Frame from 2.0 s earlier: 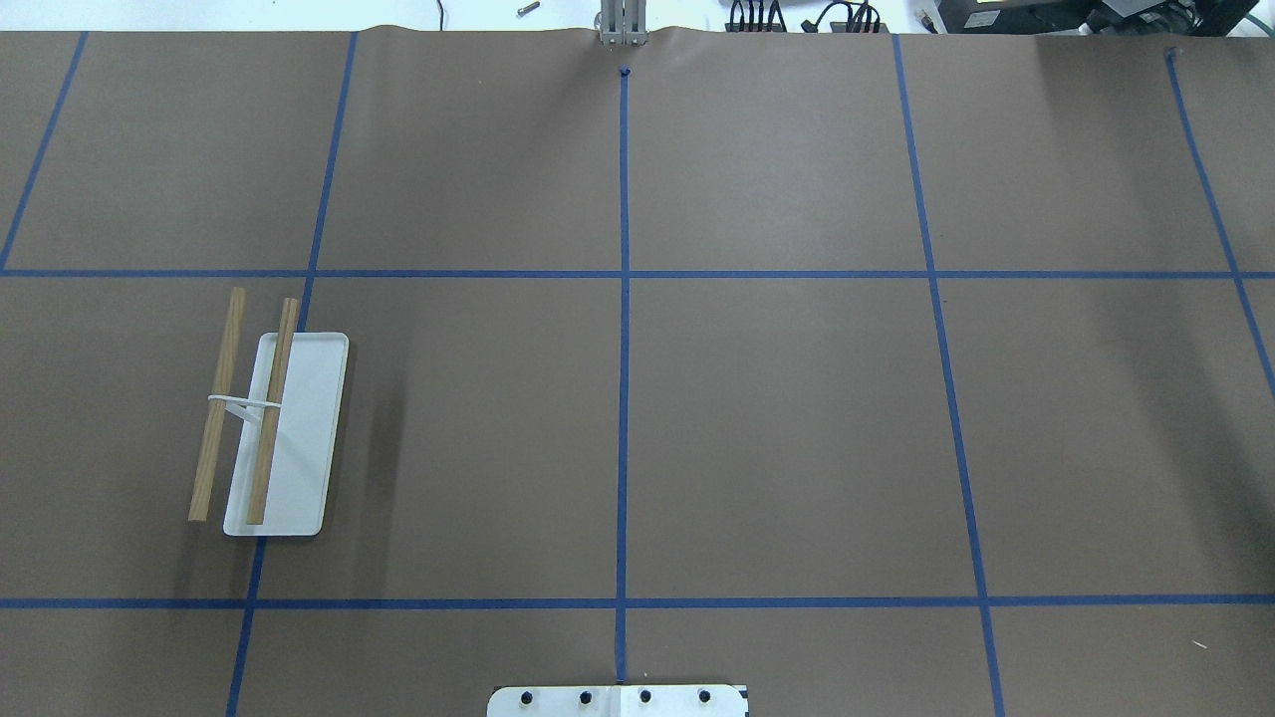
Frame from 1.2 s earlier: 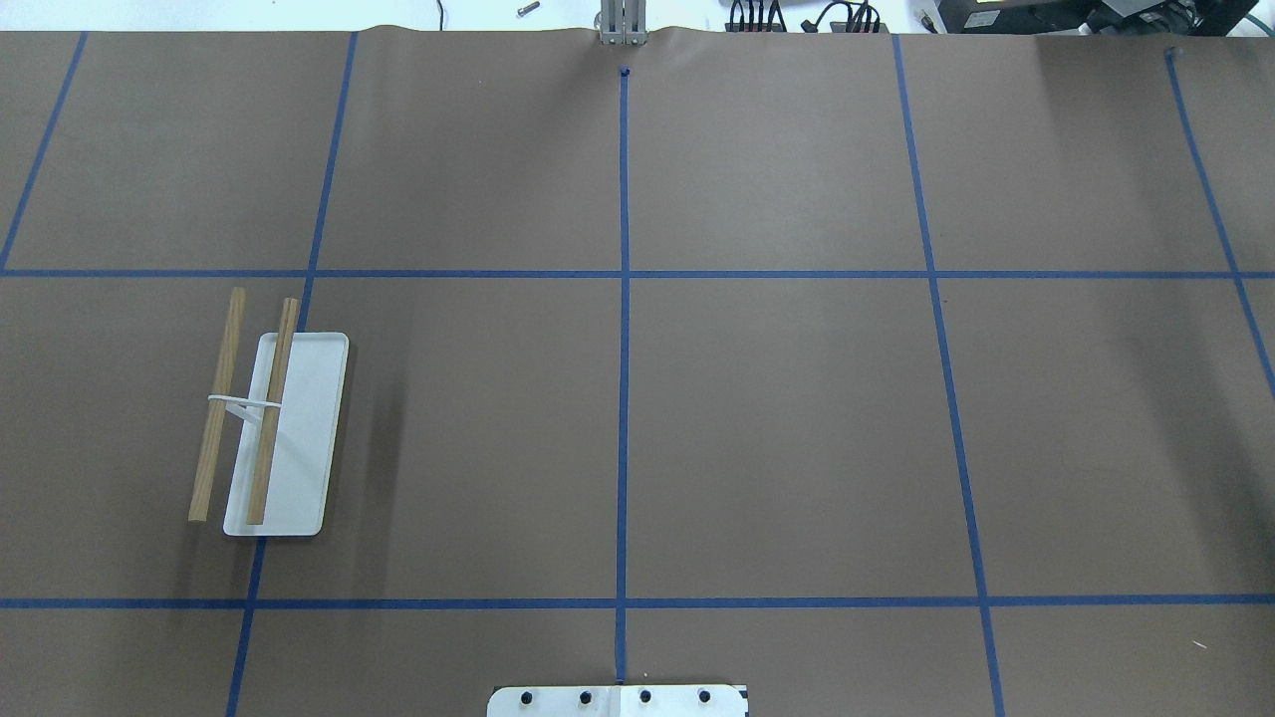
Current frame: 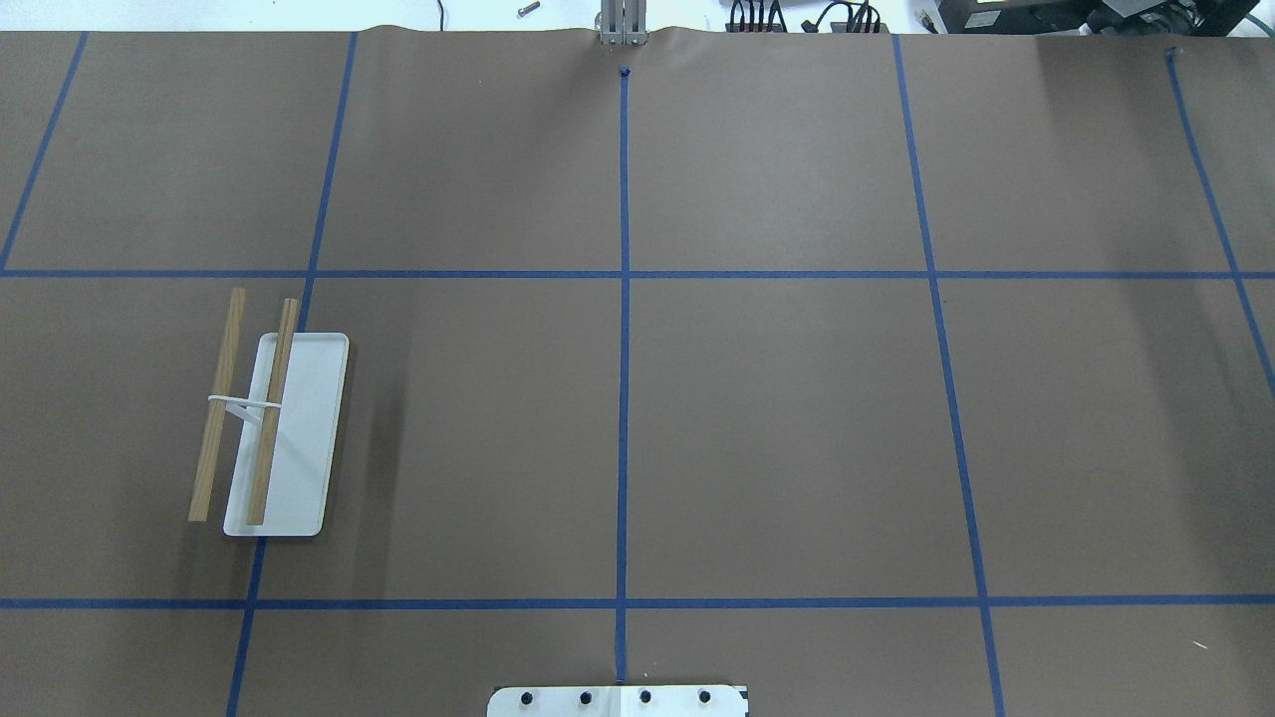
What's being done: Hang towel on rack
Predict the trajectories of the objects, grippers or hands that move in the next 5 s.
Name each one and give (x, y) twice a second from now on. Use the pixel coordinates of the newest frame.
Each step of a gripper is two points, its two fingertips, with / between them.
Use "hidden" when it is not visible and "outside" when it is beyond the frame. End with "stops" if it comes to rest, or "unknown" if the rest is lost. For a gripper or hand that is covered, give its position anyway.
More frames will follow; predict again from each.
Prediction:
blue and grey towel: hidden hidden hidden hidden hidden hidden (1269, 159) (1237, 144) (1091, 134) (903, 135) (766, 143)
robot's left gripper: outside outside outside outside outside outside outside outside outside/(65, 121) (211, 174)/(276, 103) (423, 180)/(459, 89)
robot's right gripper: outside outside outside outside outside outside outside outside (1188, 74)/(1191, 74) (958, 58)/(959, 59) (804, 61)/(806, 63)

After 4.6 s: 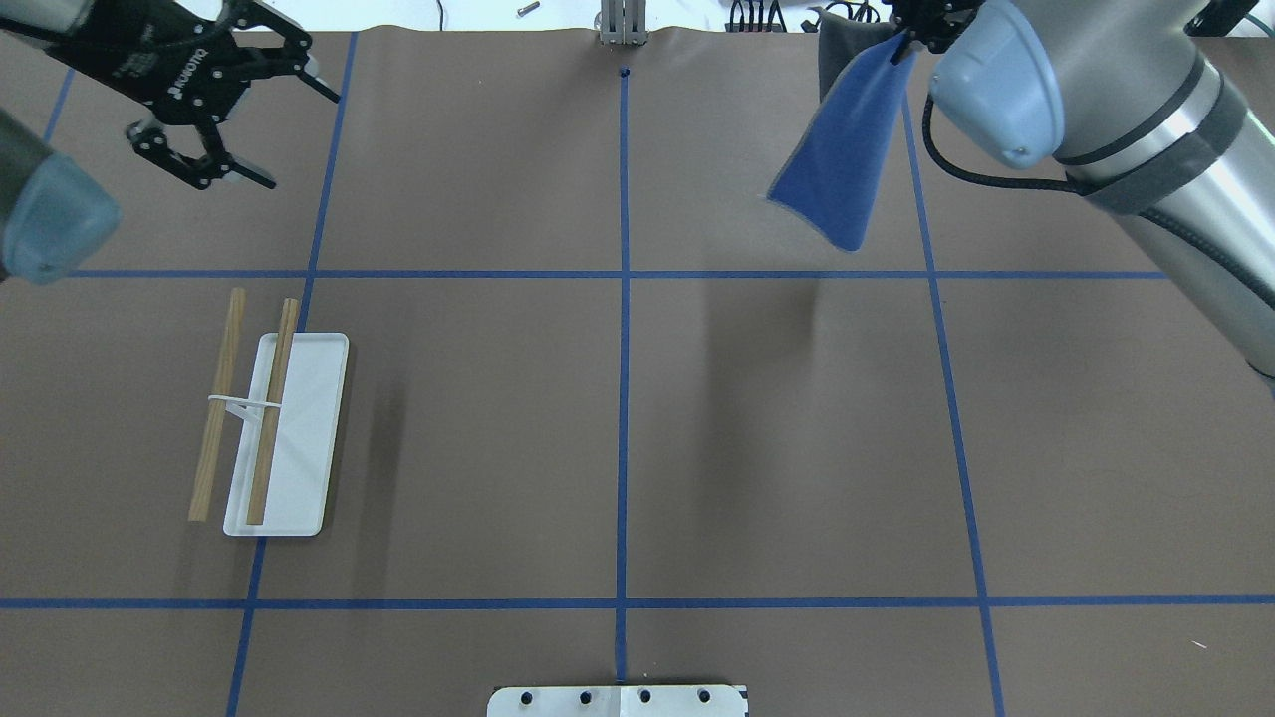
blue and grey towel: (847, 137) (733, 146) (659, 147) (620, 150) (603, 165) (599, 171) (570, 203) (515, 270) (461, 336) (338, 382) (237, 404)
robot's left gripper: (273, 180)/(332, 103) (465, 178)/(490, 82) (522, 168)/(527, 68) (540, 174)/(543, 76) (557, 195)/(562, 98) (569, 194)/(574, 119) (577, 160)/(577, 158) (555, 190)/(556, 189) (445, 286)/(446, 285) (281, 362)/(282, 361) (173, 342)/(174, 341)
robot's right gripper: (902, 57)/(904, 59) (767, 64)/(768, 66) (682, 44)/(683, 46) (636, 54)/(637, 56) (606, 75)/(607, 77) (603, 77)/(605, 79) (613, 83)/(617, 88) (647, 73)/(704, 143) (794, 108)/(872, 176) (868, 132)/(952, 182) (875, 135)/(959, 183)

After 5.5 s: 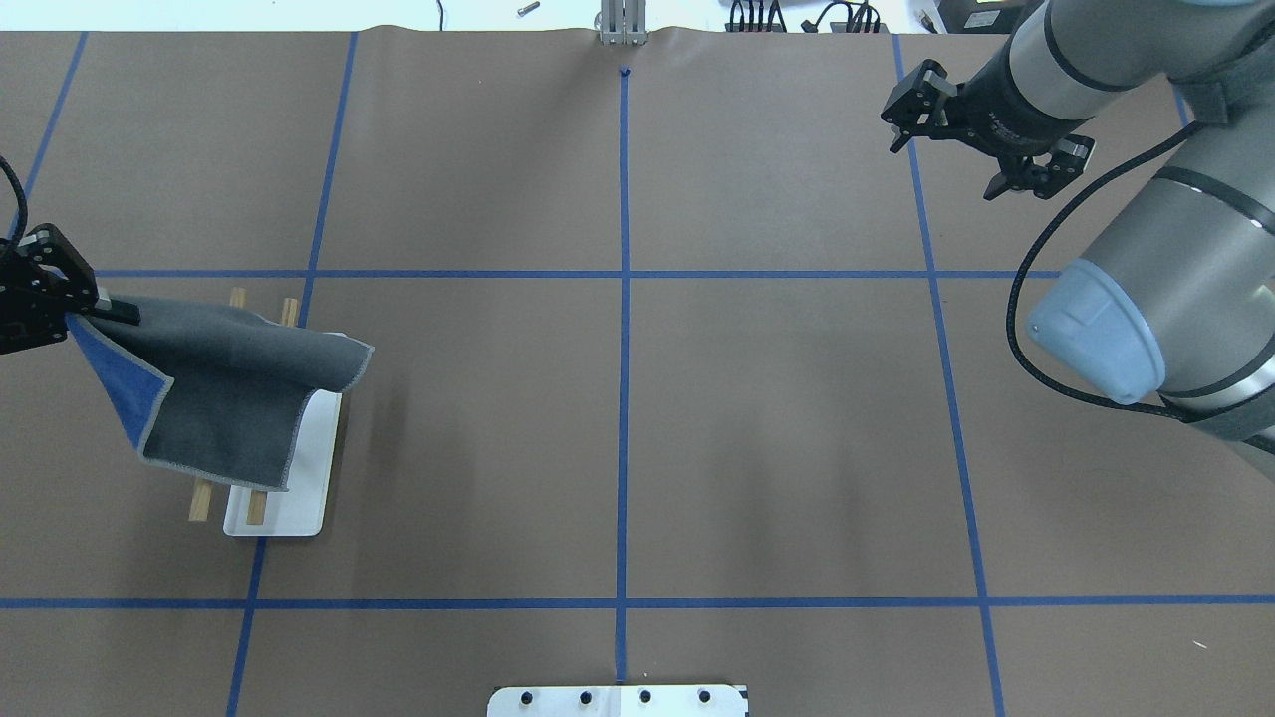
blue and grey towel: (219, 384) (209, 378) (209, 376) (227, 378) (253, 380) stops
robot's left gripper: (137, 321)/(138, 320) (122, 322)/(123, 322) (119, 328)/(119, 327) (112, 337)/(122, 322) (65, 356)/(111, 288) outside/(1, 212) outside outside outside outside outside
robot's right gripper: (900, 147)/(986, 189) (964, 176)/(1054, 203) (1087, 203)/(1181, 214) (1190, 201)/outside (1219, 194)/outside (1262, 195)/outside outside outside outside outside outside

